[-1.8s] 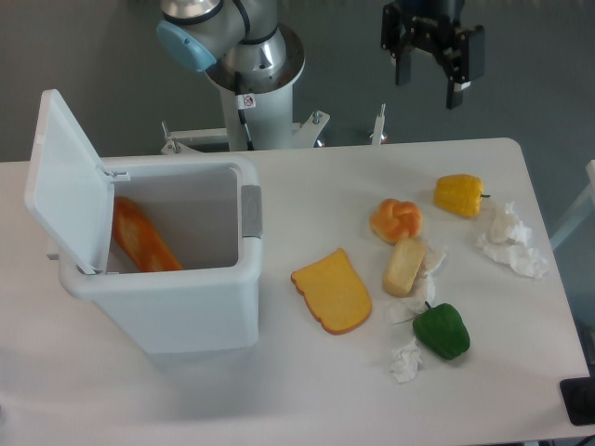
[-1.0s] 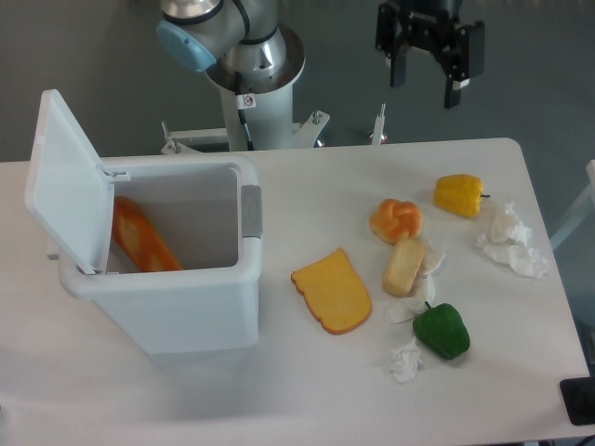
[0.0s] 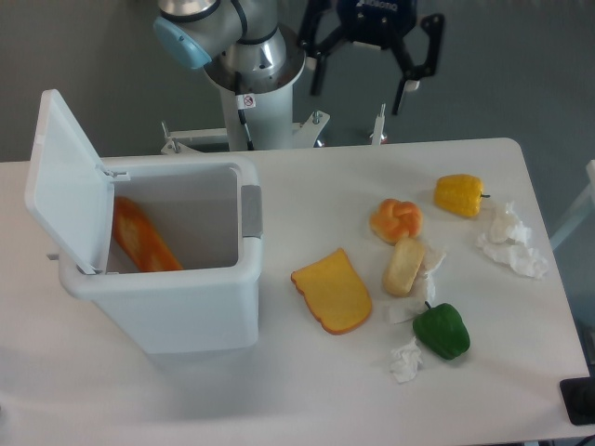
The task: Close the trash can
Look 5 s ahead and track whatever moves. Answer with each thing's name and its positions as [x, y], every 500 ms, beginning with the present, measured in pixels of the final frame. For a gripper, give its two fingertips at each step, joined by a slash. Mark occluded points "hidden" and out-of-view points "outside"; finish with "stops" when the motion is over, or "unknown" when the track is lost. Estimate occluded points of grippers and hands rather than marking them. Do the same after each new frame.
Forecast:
gripper: [391, 109]/[316, 91] [341, 132]/[258, 103] [240, 138]/[158, 90] [151, 114]/[65, 56] [98, 96]/[9, 32] [40, 82]/outside [0, 74]/outside outside outside outside outside

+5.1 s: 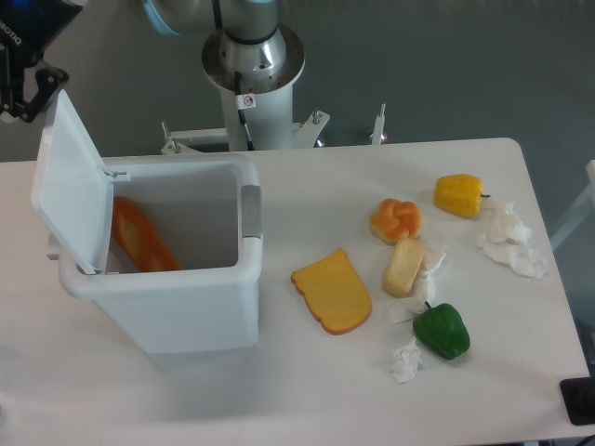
white trash can lid: [73, 183] [82, 182] [96, 183] [117, 189] [134, 199] [146, 207] [154, 213] [158, 217] stops
gripper: outside outside [27, 150]/outside [81, 171]/[2, 127] [143, 185]/[65, 151] [170, 210]/[95, 180] [191, 213]/[120, 185] [199, 211]/[131, 186] [210, 204]/[141, 182] [213, 203]/[144, 183] [218, 205]/[149, 186]

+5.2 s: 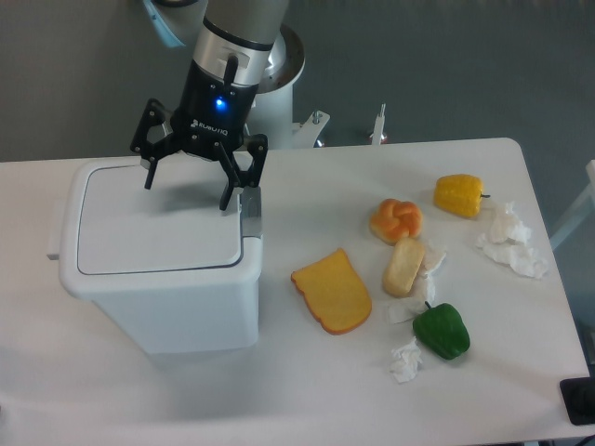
gripper: [220, 205]/[151, 186] [220, 207]/[151, 187] [220, 208]/[151, 189] [221, 209]/[152, 191] [221, 212]/[153, 193] [222, 213]/[153, 195] [222, 213]/[154, 195] [222, 215]/[154, 196] [224, 220]/[155, 202] [225, 224]/[156, 206] [225, 225]/[157, 207]

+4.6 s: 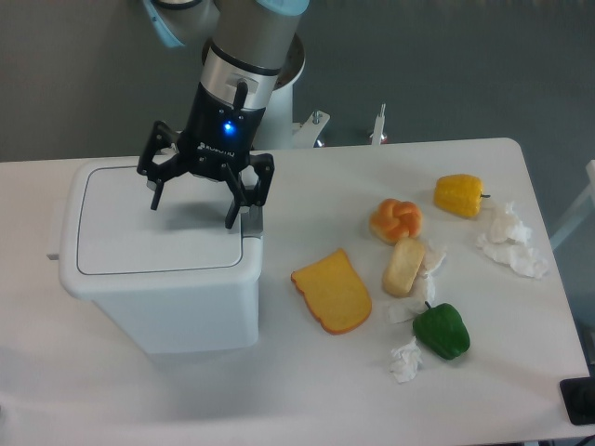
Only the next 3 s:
gripper: [225, 224]/[156, 207] [226, 225]/[157, 207] [225, 224]/[156, 207] [233, 218]/[162, 200] [295, 204]/[223, 192] [373, 189]/[299, 178] [447, 171]/[378, 160]

